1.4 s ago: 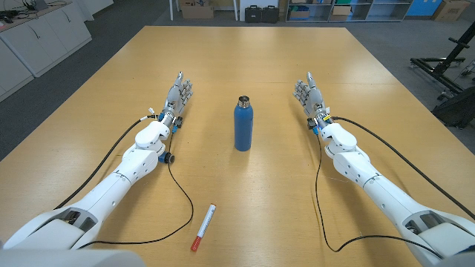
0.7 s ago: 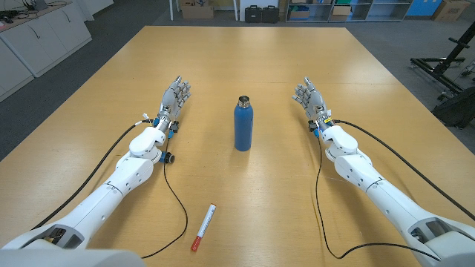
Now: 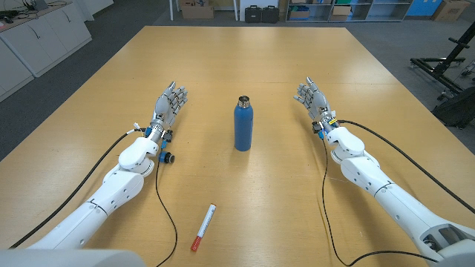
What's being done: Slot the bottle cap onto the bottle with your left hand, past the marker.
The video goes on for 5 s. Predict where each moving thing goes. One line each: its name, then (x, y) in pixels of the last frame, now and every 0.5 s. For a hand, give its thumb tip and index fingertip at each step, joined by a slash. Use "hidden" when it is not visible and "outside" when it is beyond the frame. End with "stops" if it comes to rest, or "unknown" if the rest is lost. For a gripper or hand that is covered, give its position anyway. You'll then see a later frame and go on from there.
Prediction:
left robot hand: (174, 82)/(183, 87) (167, 85)/(177, 89) (159, 88)/(171, 92) (152, 92)/(165, 94) (142, 98)/(157, 99) (134, 104)/(150, 105) (122, 109)/(140, 108) (128, 115)/(134, 111) (135, 122)/(132, 111) (142, 129)/(136, 112) (147, 132)/(139, 113)
right robot hand: (307, 77)/(301, 85) (308, 78)/(301, 85) (308, 79)/(301, 86) (308, 79)/(300, 86) (308, 79)/(300, 87) (307, 81)/(300, 88) (304, 82)/(297, 90) (301, 82)/(295, 89) stops

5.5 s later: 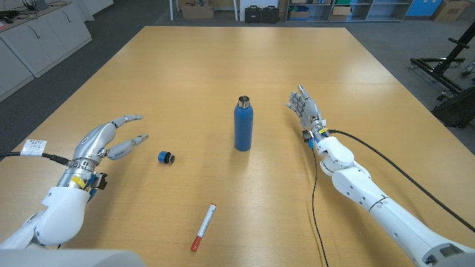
left robot hand: (148, 136)/(142, 117) (147, 142)/(146, 122) (145, 146)/(149, 125) (144, 150)/(151, 128) (143, 152)/(154, 131) (144, 157)/(157, 136) (145, 161)/(159, 141) (148, 162)/(161, 144) (152, 164)/(165, 146) (155, 164)/(167, 147) (156, 163)/(168, 149)

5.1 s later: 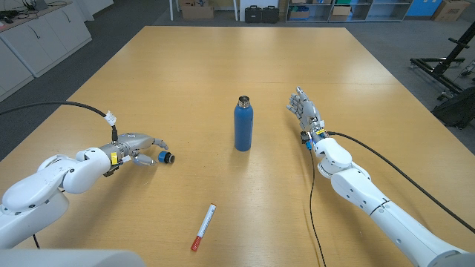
blue bottle cap: (166, 157) (166, 158) (166, 159) (167, 159) (167, 159) (168, 159) (167, 152) (166, 146) (165, 139) (167, 126) (171, 115)
left robot hand: (157, 163)/(168, 149) (157, 164)/(167, 151) (158, 165)/(167, 152) (160, 166)/(168, 153) (163, 168)/(169, 154) (165, 167)/(171, 154) (164, 160)/(171, 147) (163, 153)/(170, 140) (161, 146)/(170, 133) (161, 134)/(172, 121) (165, 122)/(176, 109)
right robot hand: (298, 87)/(292, 94) (298, 87)/(292, 95) (297, 87)/(291, 95) (297, 88)/(291, 96) (297, 88)/(291, 96) (298, 90)/(292, 97) (300, 90)/(293, 97) (301, 90)/(294, 98) (302, 90)/(295, 98) (305, 92)/(298, 99) (306, 93)/(300, 99)

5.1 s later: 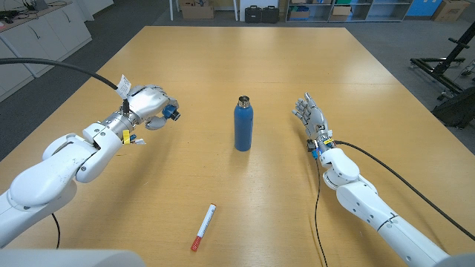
blue bottle cap: (171, 113) (176, 104) (183, 95) (193, 86) (207, 80) (221, 84) (233, 88) (237, 90) (240, 92) stops
left robot hand: (165, 120)/(177, 107) (169, 111)/(182, 97) (175, 102)/(190, 88) (185, 92)/(201, 79) (198, 85)/(215, 74) (212, 88)/(230, 77) (223, 90)/(243, 82) (228, 92)/(247, 86) (231, 93)/(249, 89) stops
right robot hand: (307, 93)/(300, 99) (307, 94)/(300, 101) (308, 96)/(301, 102) (309, 97)/(302, 103) (311, 97)/(303, 103) (312, 96)/(303, 102) (315, 96)/(306, 101) (316, 97)/(307, 101) (317, 98)/(307, 102) (318, 99)/(308, 102) (320, 99)/(311, 102)

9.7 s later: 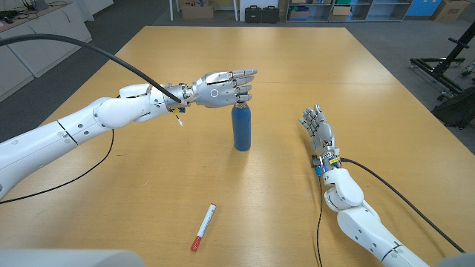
left robot hand: (232, 100)/(251, 97) (232, 103)/(250, 101) (231, 105)/(250, 103) (230, 106)/(251, 103) (229, 107)/(254, 100) (230, 106)/(257, 99) (230, 105)/(259, 97) (231, 103)/(260, 89) (228, 100)/(254, 78) (222, 98)/(235, 68) (211, 94)/(208, 63)

